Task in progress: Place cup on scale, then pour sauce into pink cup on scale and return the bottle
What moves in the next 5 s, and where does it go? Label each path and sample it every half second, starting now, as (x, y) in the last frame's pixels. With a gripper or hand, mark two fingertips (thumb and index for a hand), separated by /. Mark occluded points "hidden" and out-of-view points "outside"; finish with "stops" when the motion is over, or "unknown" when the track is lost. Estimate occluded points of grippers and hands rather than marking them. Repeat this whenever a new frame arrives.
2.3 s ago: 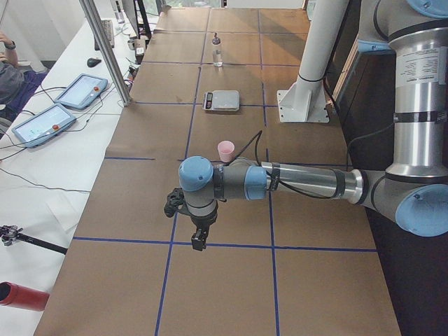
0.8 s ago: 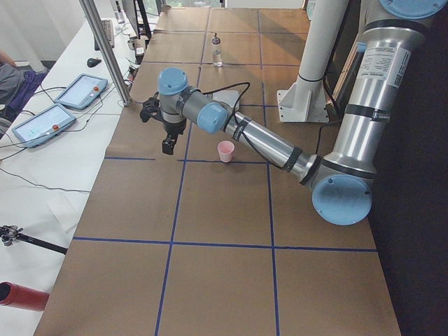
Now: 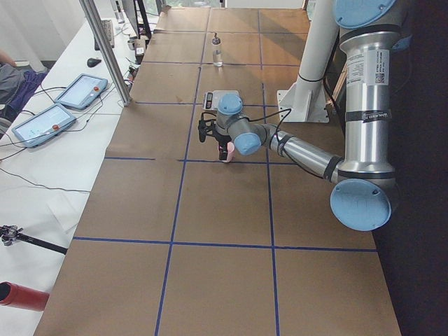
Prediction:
pink cup: (226, 151) (226, 151) (226, 150) (226, 147) (226, 142) (217, 107) (219, 95) (222, 88) (225, 89) stops
robot's left gripper: (222, 159)/(221, 142) (228, 164)/(226, 148) (228, 165)/(227, 150) (229, 159)/(228, 153) (229, 147)/(228, 147) (219, 110)/(219, 109) (222, 87)/(221, 87) (226, 92)/(226, 92) stops

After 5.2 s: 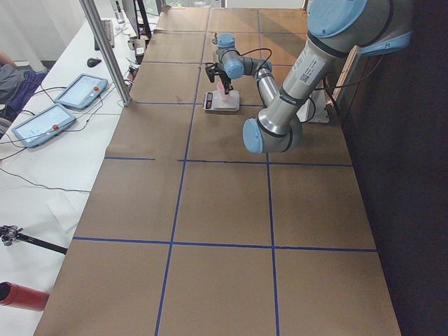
person's left hand: outside outside (42, 43)/(48, 43) (48, 50)/(54, 51) (49, 53)/(55, 54) (50, 56)/(56, 57) (50, 58)/(57, 59) outside (51, 57)/(56, 59) stops
person's right hand: outside outside (90, 59)/(97, 60) (92, 57)/(100, 59) (92, 57)/(100, 59) (92, 57)/(100, 59) (93, 49)/(100, 49) (95, 30)/(100, 28) (95, 31)/(101, 28) (95, 31)/(101, 28) outside
robot's left gripper: (227, 94)/(227, 94) (227, 95)/(226, 94) (227, 97)/(223, 86) (225, 90)/(220, 77) (208, 88)/(205, 74) (191, 96)/(192, 81) (178, 111)/(182, 97) (174, 119)/(179, 104) stops
robot's right gripper: outside outside outside outside (223, 0)/outside (224, 19)/(226, 15) (227, 36)/(229, 31) (224, 46)/(226, 39) (219, 52)/(221, 44) (217, 56)/(219, 46) (216, 58)/(218, 49)

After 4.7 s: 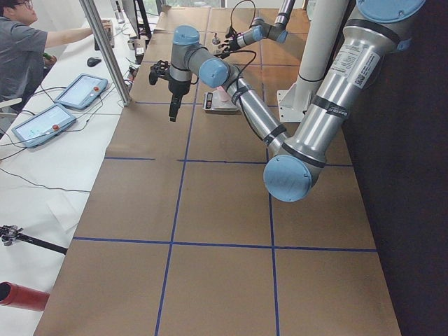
clear glass sauce bottle: (217, 51) (216, 51) (215, 50) (214, 50) (215, 53) (216, 56) (216, 57) (215, 56) (215, 57) (216, 59) (217, 61)
person's left hand: (51, 57)/(56, 59) (50, 56)/(55, 58) (49, 56)/(54, 57) (47, 56)/(53, 57) (46, 59)/(51, 60) (44, 62)/(49, 64) (44, 65)/(49, 66) (46, 65)/(51, 66) (46, 67)/(51, 69) (46, 70)/(50, 72) (46, 71)/(50, 74)
person's right hand: (95, 31)/(101, 28) outside outside outside outside outside (35, 81)/(40, 84) (26, 99)/(30, 103) (22, 107)/(26, 111) stops
robot's left gripper: (173, 121)/(178, 106) (173, 121)/(178, 106) (173, 121)/(178, 106) (173, 131)/(181, 117) (159, 157)/(172, 144) (148, 172)/(164, 158) (147, 176)/(162, 162) stops
robot's right gripper: (217, 56)/(219, 47) (215, 58)/(218, 49) (213, 55)/(214, 48) (214, 55)/(212, 46) (211, 55)/(207, 45) (214, 58)/(210, 47) (214, 59)/(211, 50) (213, 56)/(210, 48) (212, 53)/(209, 46) (212, 56)/(210, 48) (214, 63)/(212, 53)

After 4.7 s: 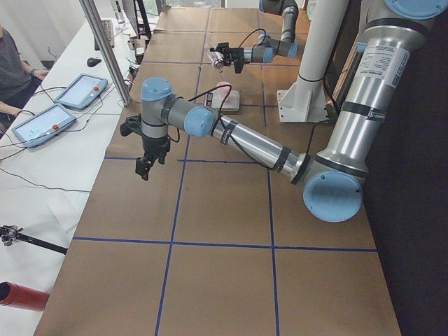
clear glass sauce bottle: (216, 60) (217, 61) (217, 61) (217, 55) (218, 50) (218, 48) (219, 48) stops
robot's left gripper: (146, 179)/(161, 164) (147, 176)/(162, 161) (146, 174)/(161, 159) (147, 169)/(163, 154) (148, 165)/(163, 150) stops
robot's right gripper: (212, 59)/(210, 50) (215, 65)/(212, 54) (216, 68)/(213, 57) (215, 62)/(213, 52) (216, 56)/(215, 47) (217, 54)/(217, 48) (217, 52)/(218, 46) (218, 54)/(220, 49) stops

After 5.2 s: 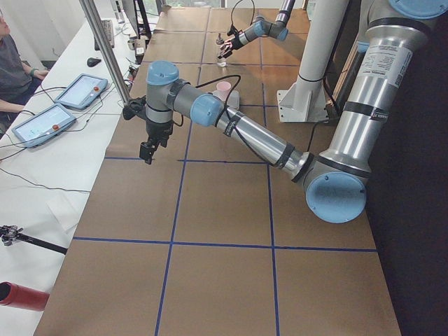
robot's left gripper: (149, 163)/(163, 147) (149, 162)/(163, 146) (149, 161)/(164, 145) (152, 166)/(166, 150) (174, 200)/(188, 182) (183, 223)/(194, 202) (184, 229)/(195, 207) (185, 233)/(196, 211) (190, 250)/(200, 226) (190, 255)/(200, 231) (188, 254)/(198, 230)
robot's right gripper: (219, 57)/(221, 49) (223, 58)/(224, 50) (233, 54)/(234, 45) (242, 45)/(243, 35) (236, 25)/(235, 17) (228, 11)/(225, 5) (226, 8)/(224, 0) stops

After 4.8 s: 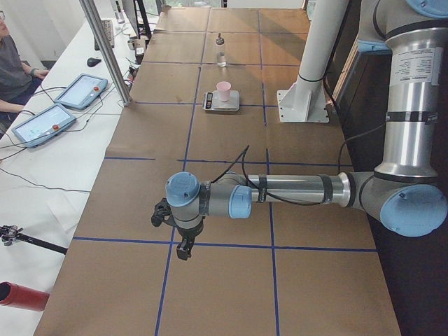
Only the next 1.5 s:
robot's left gripper: (188, 254)/(199, 230) (188, 251)/(194, 226) stops

